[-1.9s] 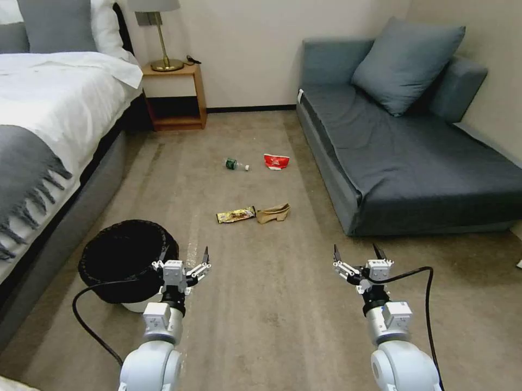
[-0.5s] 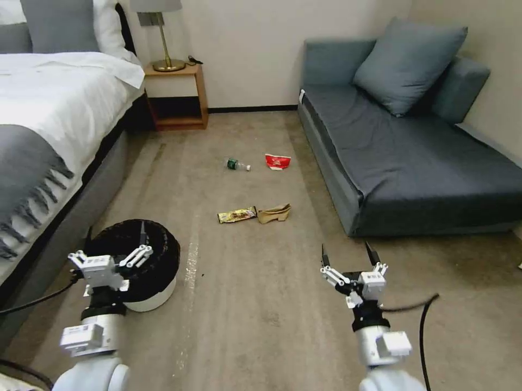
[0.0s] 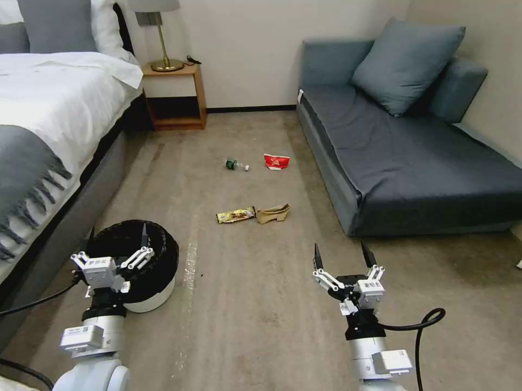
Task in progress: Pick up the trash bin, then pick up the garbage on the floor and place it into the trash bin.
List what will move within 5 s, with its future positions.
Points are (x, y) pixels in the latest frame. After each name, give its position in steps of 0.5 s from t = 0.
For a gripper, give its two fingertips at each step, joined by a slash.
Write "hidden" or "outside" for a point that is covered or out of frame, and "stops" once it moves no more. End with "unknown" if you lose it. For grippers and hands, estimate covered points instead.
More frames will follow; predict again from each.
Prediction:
robot's left gripper: (95, 231)/(146, 227) (99, 240)/(140, 236) (70, 233)/(109, 234) (58, 242)/(94, 243) (55, 243)/(89, 242) (65, 238)/(97, 236) (82, 249)/(109, 248) (95, 252)/(104, 252) (96, 252)/(98, 252) (95, 242)/(97, 242) (91, 246)/(93, 245)
robot's right gripper: (362, 244)/(317, 246) (366, 246)/(323, 246) (370, 247)/(327, 247) (374, 249)/(331, 247) (377, 249)/(334, 248) (379, 249)/(336, 248) (381, 250)/(338, 248) (382, 251)/(338, 249) (381, 251)/(337, 249) (364, 260)/(323, 263) (357, 265)/(317, 269)

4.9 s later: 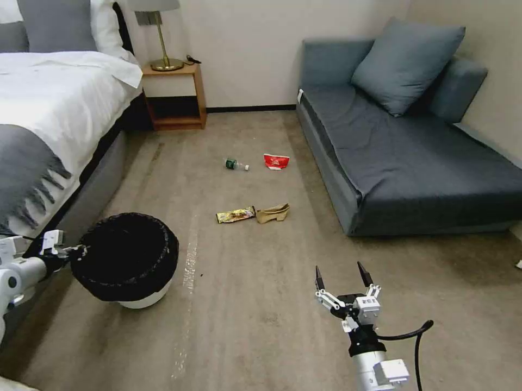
white trash bin with black liner: (126, 259) (121, 260) (117, 261) (117, 260) (117, 260) (117, 264) (116, 273) (120, 277) (121, 278) stops
crumpled brown paper bag: (273, 214) (273, 221) (273, 231) (274, 249) (276, 276) (277, 301) (278, 309) (278, 309) (277, 309) (258, 300) (163, 258)
yellow snack wrapper: (236, 215) (235, 222) (234, 232) (232, 249) (230, 276) (227, 301) (226, 309) stops
red snack packet: (277, 161) (277, 166) (277, 172) (278, 182) (279, 197) (280, 211) (281, 215) stops
clear plastic bottle with green label: (236, 165) (235, 169) (234, 175) (232, 186) (230, 201) (228, 215) (228, 219) stops
robot's left gripper: (94, 245)/(95, 244) (85, 248)/(86, 247) (84, 248)/(85, 247) (83, 247)/(85, 246) (83, 247)/(85, 246) (85, 249)/(87, 248) (81, 261)/(83, 260) (89, 263)/(90, 262) (90, 263)/(91, 262) (88, 265)/(89, 264) (94, 265)/(95, 265)
robot's right gripper: (359, 265)/(318, 268) (354, 267)/(314, 272) (352, 268)/(313, 273) (348, 269)/(309, 276) (340, 271)/(303, 280) (320, 285)/(290, 306) (298, 294)/(286, 326) (282, 291)/(277, 317) (278, 299)/(276, 309) (275, 294)/(275, 294) (160, 228)/(160, 228)

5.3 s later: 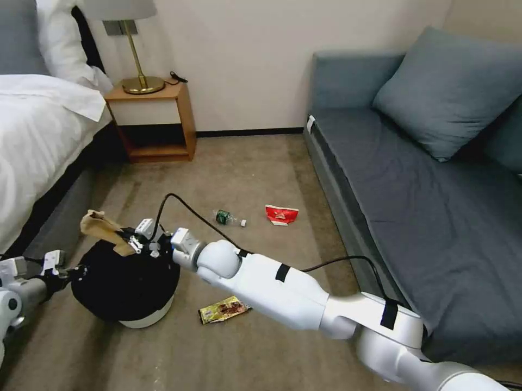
white trash bin with black liner: (126, 278) (124, 278) (116, 277) (111, 276) (110, 276) (108, 276) (109, 277) (109, 277) (108, 278) (107, 279) (112, 278)
crumpled brown paper bag: (106, 232) hidden (119, 292) (118, 292) (117, 292) (115, 293) (116, 293) (116, 293) (115, 294) (113, 296) (121, 294)
yellow snack wrapper: (226, 308) (226, 308) (226, 308) (226, 308) (226, 308) (226, 308) (226, 308) (227, 306) (212, 281) (187, 239) (95, 241)
robot's left gripper: (95, 264)/(96, 264) (93, 265)/(94, 264) (85, 266)/(86, 266) (76, 267)/(78, 266) (76, 266)/(77, 265) (73, 266)/(75, 265) (76, 266)/(77, 266) (76, 267)/(77, 266) (74, 266)/(75, 265) (70, 269)/(71, 268) (80, 267)/(82, 267)
robot's right gripper: (119, 230)/(118, 231) (125, 241)/(109, 260) (202, 251)/(183, 281) (240, 291)/(233, 321) (233, 303)/(230, 319) (232, 313)/(231, 314) (236, 307)/(234, 317) (236, 303)/(234, 317) (236, 307)/(236, 307) (218, 257)/(218, 258) (113, 256)/(112, 256)

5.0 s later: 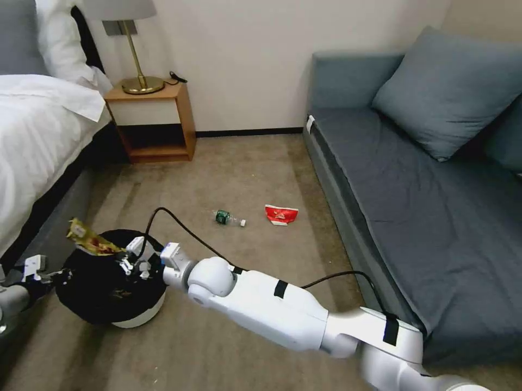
white trash bin with black liner: (112, 278) (113, 278) (103, 279) (100, 278) (103, 277) (102, 277) (101, 278) stops
yellow snack wrapper: (95, 241) (115, 283) (107, 290) (105, 291) (106, 290) (107, 289) (106, 291) stops
red snack packet: (281, 215) (281, 215) (281, 215) (281, 217) (282, 230) (283, 250) (284, 260) (285, 269) (284, 274) (278, 269) (233, 241)
clear plastic bottle with green label: (228, 219) (228, 219) (228, 219) (227, 221) (225, 234) (223, 255) (222, 265) (221, 274) stops
robot's left gripper: (80, 267)/(82, 267) (80, 268)/(81, 268) (66, 271)/(67, 271) (65, 272)/(66, 271) (65, 270)/(67, 270) (65, 270)/(66, 269) (60, 272)/(62, 271) (63, 274)/(65, 274) stops
robot's right gripper: (113, 256)/(112, 256) (128, 250)/(113, 265) (225, 219)/(197, 236) (267, 234)/(241, 248) (263, 238)/(237, 252) (262, 242)/(236, 257) (273, 260)/(252, 280) (283, 247)/(269, 269) (284, 261)/(276, 276) (279, 270)/(277, 273) (240, 231)/(239, 231)

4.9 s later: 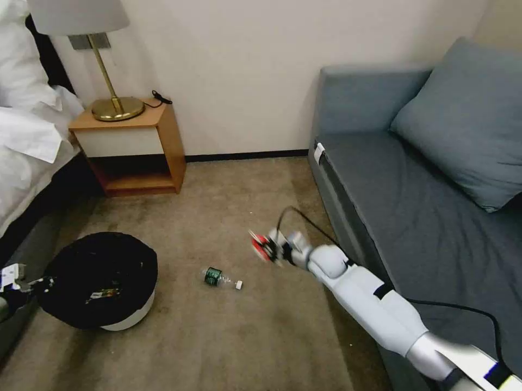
red snack packet: (263, 246) (140, 228) (132, 246) (129, 279) (126, 284) (122, 285) stops
clear plastic bottle with green label: (221, 278) (221, 278) hidden hidden hidden (221, 278) (221, 278) (221, 278) (218, 280) (211, 280) (208, 273)
robot's left gripper: (62, 275)/(63, 274) (71, 277)/(72, 277) (71, 276)/(72, 276) (72, 277)/(73, 277) (64, 277)/(65, 277) (59, 280)/(60, 279) (61, 279)/(62, 279) (59, 280)/(60, 279) (58, 278)/(59, 277) (59, 279)/(60, 278) (54, 281)/(55, 281)
robot's right gripper: (260, 244)/(260, 244) (122, 219)/(122, 219) (131, 239)/(126, 245) (131, 246)/(113, 270) (143, 234)/(115, 262) (211, 253)/(190, 272) (226, 267)/(210, 290) (245, 268)/(231, 289) (250, 276)/(243, 285) (234, 280)/(232, 283) (223, 269)/(214, 287)

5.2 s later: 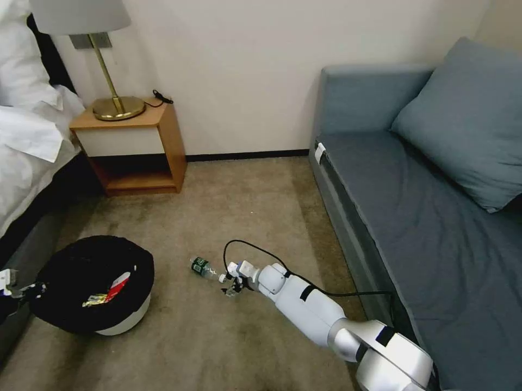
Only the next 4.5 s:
white trash bin with black liner: (92, 285) (91, 285) (91, 284) (88, 284) (86, 285) (85, 285) (85, 285) (84, 288) (93, 289) (102, 289)
yellow snack wrapper: (99, 300) (98, 299) (97, 299) (95, 299) (94, 301) (92, 301) (92, 301) (91, 303) (99, 303) (108, 304)
red snack packet: (117, 287) (116, 286) (115, 286) (114, 286) (112, 287) (111, 287) (111, 287) (109, 289) (118, 290) (126, 292)
clear plastic bottle with green label: (206, 270) (205, 274) (203, 279) (200, 297) (200, 300) (199, 301) (199, 301) (184, 281) (139, 264) (94, 246)
robot's left gripper: (54, 280)/(55, 280) (54, 280)/(55, 279) (52, 280)/(53, 280) (50, 280)/(51, 280) (48, 282)/(49, 281) (45, 282)/(46, 282) (46, 282)/(47, 282) (45, 285)/(46, 284) (54, 283)/(55, 283) (66, 285)/(67, 284)
robot's right gripper: (232, 268)/(221, 288) (230, 267)/(217, 290) (229, 269)/(214, 292) (209, 285)/(193, 310) (226, 291)/(209, 314) (229, 300)/(218, 315) (226, 304)/(221, 312) (210, 287)/(203, 294) (209, 248)/(201, 253) (130, 258)/(119, 268)

